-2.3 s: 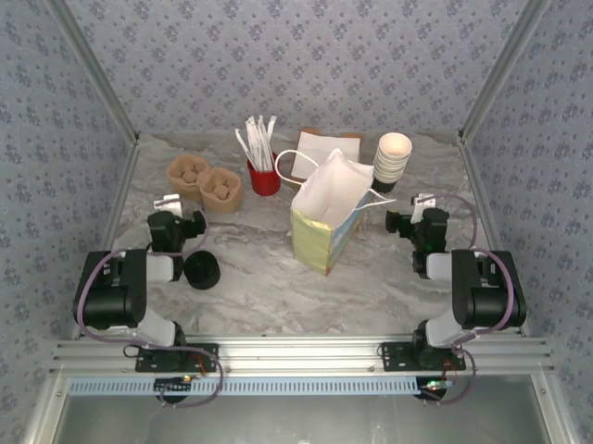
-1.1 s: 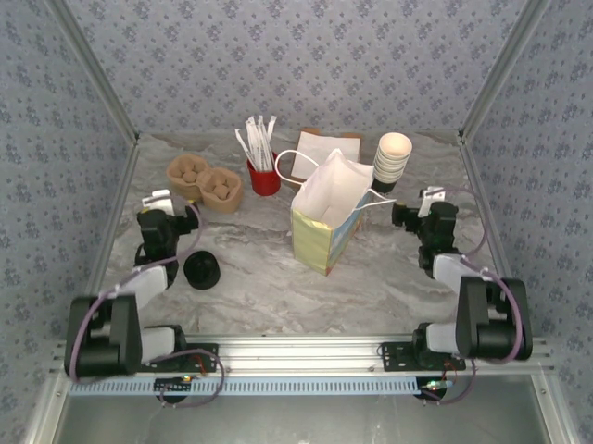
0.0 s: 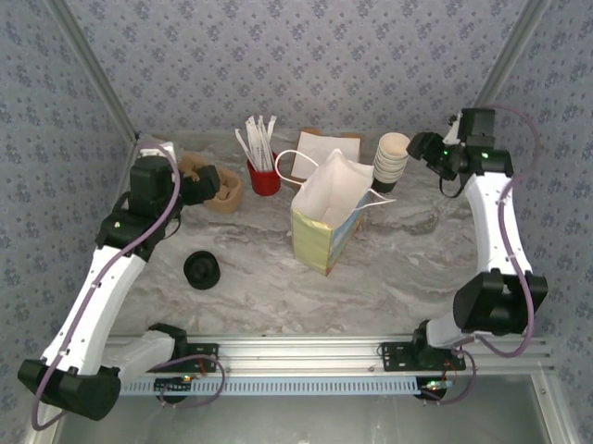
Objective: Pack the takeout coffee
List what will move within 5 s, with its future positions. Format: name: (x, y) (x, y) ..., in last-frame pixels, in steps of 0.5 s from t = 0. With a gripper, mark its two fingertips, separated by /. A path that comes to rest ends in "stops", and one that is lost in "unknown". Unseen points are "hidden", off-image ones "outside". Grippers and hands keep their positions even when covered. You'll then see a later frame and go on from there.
green paper cup: (393, 154) (393, 154) (392, 154) (392, 154) (393, 154) (392, 154) (392, 154) (391, 154) (392, 146) (395, 138) (394, 141)
robot's left gripper: (173, 180)/(209, 171) (197, 179)/(235, 181) (198, 180)/(236, 183) (198, 180)/(235, 183) (199, 184)/(235, 188) stops
robot's right gripper: (413, 148)/(431, 161) (406, 141)/(419, 149) (402, 143)/(411, 148) (402, 139)/(414, 145) (404, 142)/(415, 147) (403, 145)/(413, 149) (405, 145)/(413, 148) (407, 147)/(411, 148) (409, 143)/(409, 144) (417, 126)/(418, 127) (439, 110)/(440, 110)

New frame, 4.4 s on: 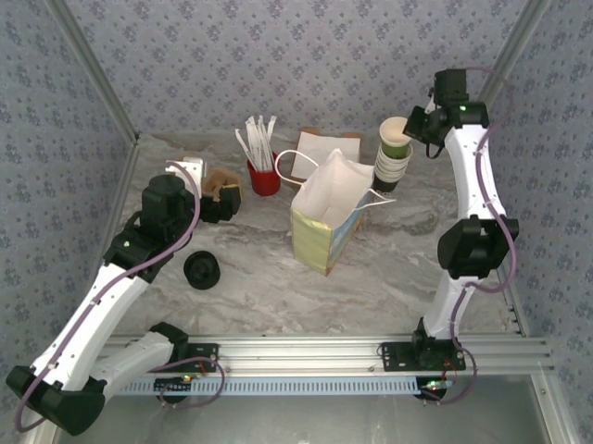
green paper cup: (395, 138) (394, 141) (393, 144) (358, 176) (348, 173) (323, 185) (291, 209) (267, 238) (256, 247) (257, 250) (261, 253)
paper bag with handles: (330, 212) (330, 212) (330, 212) (331, 212) (351, 212) (358, 212) stops
robot's left gripper: (196, 183)/(233, 187) (193, 183)/(231, 187) (245, 210)/(273, 228) (281, 227)/(301, 250) (319, 230)/(334, 255) (315, 228)/(332, 252) (209, 209)/(242, 216) (171, 223)/(205, 213) (174, 233)/(207, 223) (176, 236)/(210, 227) (179, 255)/(211, 243)
robot's right gripper: (414, 131)/(415, 132) (436, 109)/(437, 109) (435, 133)/(435, 133) (390, 171)/(391, 171) (381, 165)/(381, 166) (365, 169)/(366, 169) (311, 194)/(312, 194) (285, 227)/(286, 227) (271, 234)/(272, 234) (273, 240)/(274, 240) (276, 241)/(277, 241)

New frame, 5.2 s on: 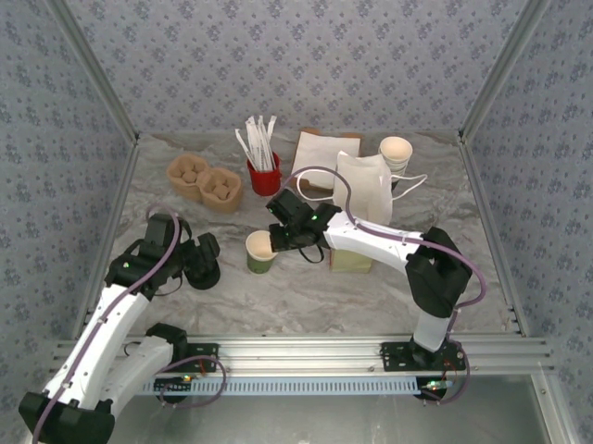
green paper cup: (261, 252) (271, 247) stops
black cup lid: (201, 267) (201, 267) (201, 267) (201, 267) (201, 267) (201, 267) (203, 267) (207, 265) (211, 261) (211, 257) (213, 242)
robot's left gripper: (180, 258)/(211, 245) (179, 258)/(210, 245) (179, 258)/(210, 245) (175, 264)/(206, 248) (180, 273)/(203, 259) (182, 271)/(199, 260) (185, 269)/(198, 260) (189, 269)/(198, 263) (193, 266)/(197, 263) (195, 264)/(198, 262) (193, 247)/(196, 245)
robot's right gripper: (278, 240)/(279, 240) (287, 235)/(288, 235) (283, 231)/(292, 229) (300, 222)/(311, 221) (313, 222)/(324, 221) (304, 218)/(315, 217) (291, 213)/(303, 212) (279, 217)/(291, 216) (276, 219)/(288, 217) (270, 218)/(281, 217) (251, 227)/(263, 226)

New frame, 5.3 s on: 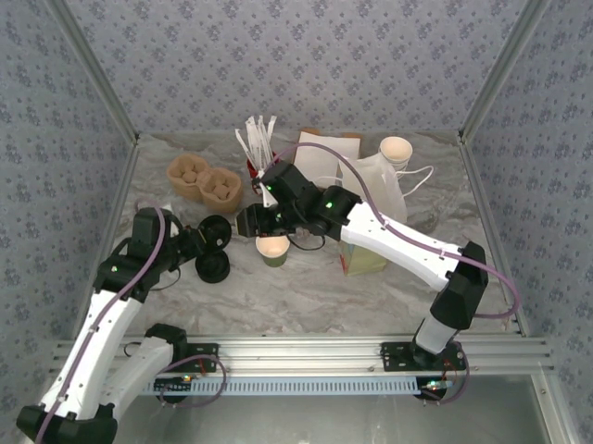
black cup lid: (214, 232) (219, 231) (220, 230) (221, 229) (235, 223) (261, 211) (275, 212) (288, 213) (301, 214) (300, 213) (291, 212)
robot's left gripper: (196, 239)/(199, 238) (202, 237)/(205, 236) (203, 236)/(206, 235) (204, 236)/(207, 235) (199, 231)/(213, 226) (227, 206)/(241, 217) (271, 210)/(280, 226) (281, 215)/(288, 235) (292, 223)/(295, 233) (296, 229)/(296, 231) (290, 227)/(291, 228)
robot's right gripper: (239, 227)/(252, 227) (232, 226)/(245, 226) (231, 227)/(244, 227) (231, 226)/(238, 227) (239, 223)/(241, 223) (277, 206)/(279, 207) (314, 207)/(316, 208) (320, 211)/(321, 211) (321, 212)/(321, 212) (320, 211)/(321, 212) (324, 201)/(334, 207)

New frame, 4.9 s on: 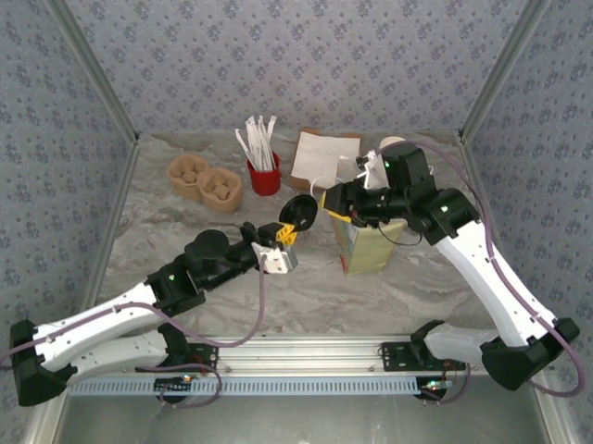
black cup lid: (298, 213) (259, 211) (242, 221) (250, 232) (256, 233) (259, 233) (262, 233) (264, 235) stops
paper bag with handles: (371, 214) (371, 214) (371, 214) (371, 214) (379, 212) (391, 208) (391, 207) (386, 209) (380, 211) (392, 209) (389, 211)
robot's left gripper: (293, 228)/(293, 229) (256, 222)/(257, 223) (237, 224)/(237, 224) (245, 233)/(246, 233) (248, 232)/(248, 232) (250, 230)/(251, 230) (255, 232)/(256, 232) stops
robot's right gripper: (321, 204)/(329, 211) (295, 218)/(305, 219) (278, 232)/(288, 234) (287, 226)/(297, 229) (313, 224)/(326, 227) (330, 221)/(343, 224) (312, 217)/(324, 221) (295, 219)/(308, 223) (334, 213)/(350, 217) (364, 221)/(380, 224) (346, 214)/(362, 217)

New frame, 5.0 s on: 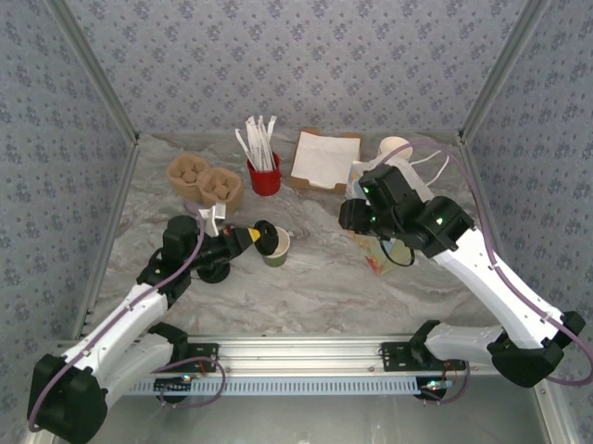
robot's left gripper: (257, 235)/(257, 234) (256, 234)/(256, 234) (256, 233)/(256, 233) (257, 235)/(257, 235) (258, 239)/(259, 238) (255, 245)/(260, 242) (253, 249)/(262, 244) (255, 244)/(264, 240) stops
robot's right gripper: (345, 214)/(360, 217) (290, 224)/(301, 226) (285, 234)/(295, 238) (285, 233)/(297, 238) (280, 233)/(293, 239) (279, 232)/(292, 238) (278, 229)/(291, 236) stops

